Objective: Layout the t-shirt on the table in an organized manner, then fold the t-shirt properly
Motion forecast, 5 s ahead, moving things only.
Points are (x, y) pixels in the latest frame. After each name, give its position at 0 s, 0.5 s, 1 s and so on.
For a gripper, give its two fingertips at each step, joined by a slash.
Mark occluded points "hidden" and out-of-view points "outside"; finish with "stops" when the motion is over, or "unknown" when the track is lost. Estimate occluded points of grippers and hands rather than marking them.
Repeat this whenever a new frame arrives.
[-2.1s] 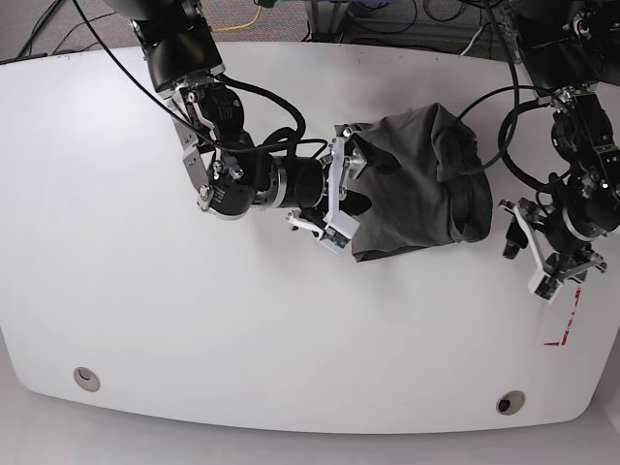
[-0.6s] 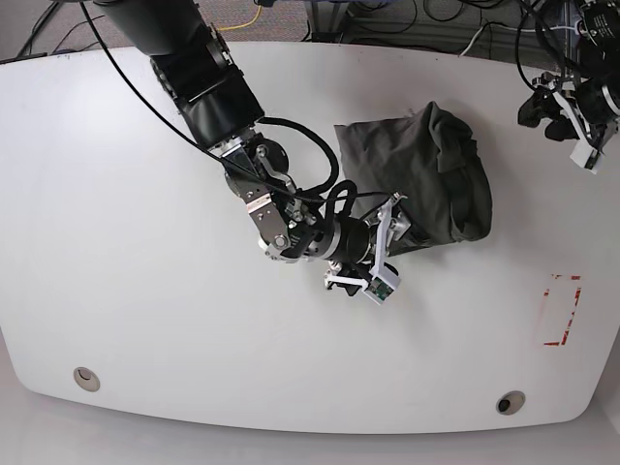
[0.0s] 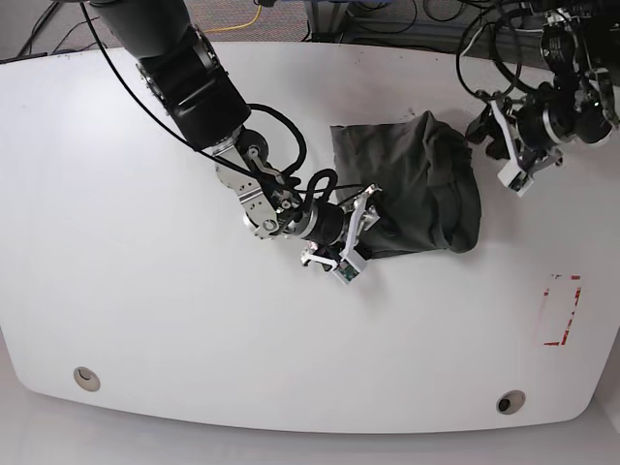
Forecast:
dark grey t-shirt: (407, 185) (369, 185) (331, 186) (308, 186) (308, 187) (308, 187) (312, 187) stops
robot's left gripper: (482, 161)/(465, 148) (465, 186)/(448, 172) (476, 192)/(459, 177) (419, 215)/(401, 200) (345, 198)/(329, 183) (304, 165)/(292, 148) (391, 188)/(378, 172) (466, 227)/(450, 213) (379, 215)/(365, 198) (310, 195)/(300, 174) (284, 167)/(278, 143)
robot's right gripper: (391, 239)/(369, 257) (337, 217)/(322, 227) (280, 219)/(263, 225) (284, 226)/(267, 233) (287, 226)/(270, 232) (288, 225)/(271, 232) (287, 224)/(270, 231) (288, 221)/(271, 227) stops

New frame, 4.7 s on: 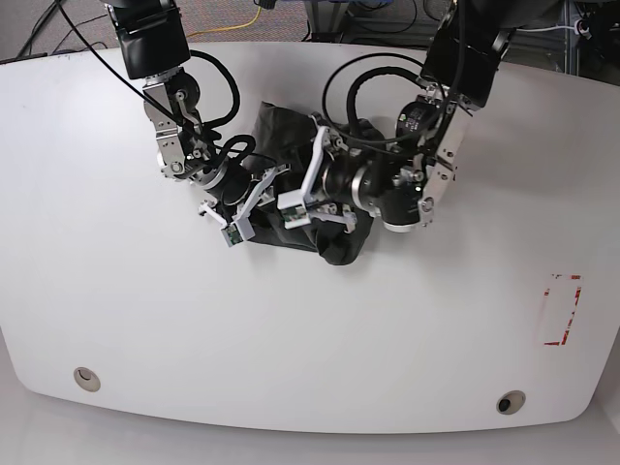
dark grey t-shirt: (311, 183) (312, 182) (319, 183) (324, 183) stops
robot's left gripper: (283, 176)/(276, 154) (305, 166)/(299, 144) (388, 194)/(380, 172) (445, 234)/(431, 214) (401, 261)/(384, 242) (336, 245)/(321, 227) (395, 262)/(380, 248) (451, 284)/(432, 271) (399, 217)/(382, 199) (385, 171)/(371, 153) (416, 191)/(402, 174)
robot's right gripper: (289, 219)/(272, 225) (289, 218)/(272, 225) (289, 218)/(272, 225) (290, 218)/(273, 225) (290, 218)/(273, 224) (290, 218)/(273, 224) (290, 218)/(273, 224) (296, 222)/(278, 230) (304, 246)/(286, 257) (298, 235)/(284, 244) (277, 216)/(271, 219)

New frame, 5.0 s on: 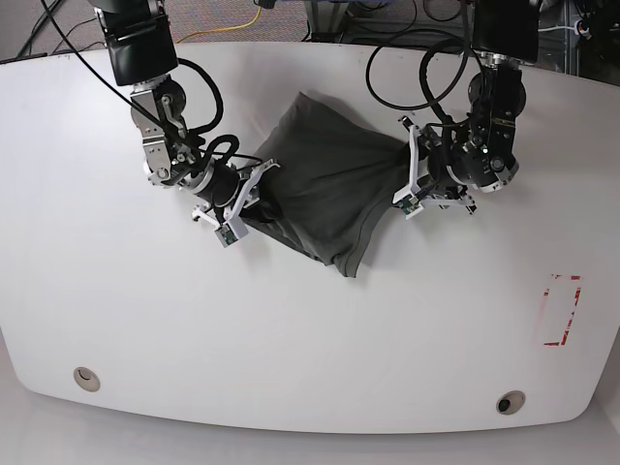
dark grey t-shirt: (326, 183) (342, 179) (380, 201) (388, 205) (382, 202) (409, 186) (438, 172) (438, 172) (438, 172) (443, 172) (480, 170)
robot's left gripper: (416, 191)/(402, 174) (432, 227)/(417, 212) (471, 267)/(454, 252) (427, 207)/(410, 190) (402, 187)/(384, 172) (470, 181)/(453, 167) (508, 192)/(490, 179) (463, 238)/(442, 226) (359, 245)/(338, 229) (359, 212)/(343, 195) (446, 220)/(429, 208)
robot's right gripper: (277, 216)/(271, 219) (288, 183)/(282, 187) (284, 214)/(277, 219) (302, 213)/(295, 217) (290, 214)/(283, 218) (268, 212)/(261, 216) (261, 210)/(254, 214) stops

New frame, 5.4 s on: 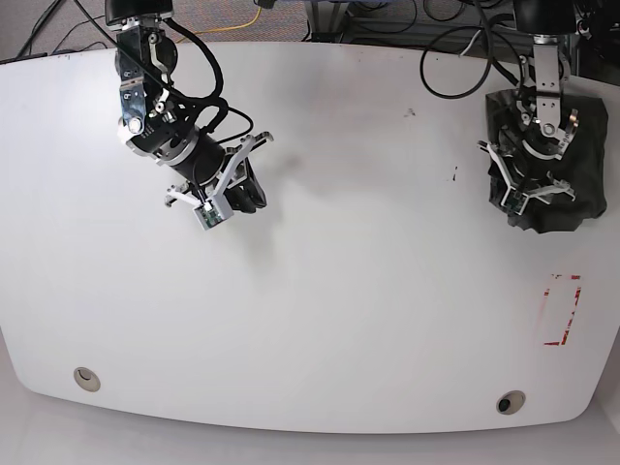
dark grey t-shirt: (546, 160) (565, 158) (567, 158) (581, 159) (589, 159) stops
robot's left gripper: (521, 214)/(502, 205) (536, 222)/(515, 215) (519, 167)/(498, 163) (536, 139)/(518, 135) (584, 136)/(567, 133) (592, 170)/(573, 165) (562, 225)/(541, 220) (498, 240)/(474, 238) (431, 158)/(407, 152) (432, 69)/(409, 61) (436, 5)/outside
robot's right gripper: (262, 209)/(255, 213) (264, 209)/(257, 212) (264, 209)/(257, 213) (264, 208)/(257, 212) (263, 208)/(256, 211) (263, 209)/(256, 212) (252, 232)/(244, 236) (221, 209)/(214, 212) (203, 142)/(195, 144) (200, 71)/(192, 73) (196, 4)/(188, 6)

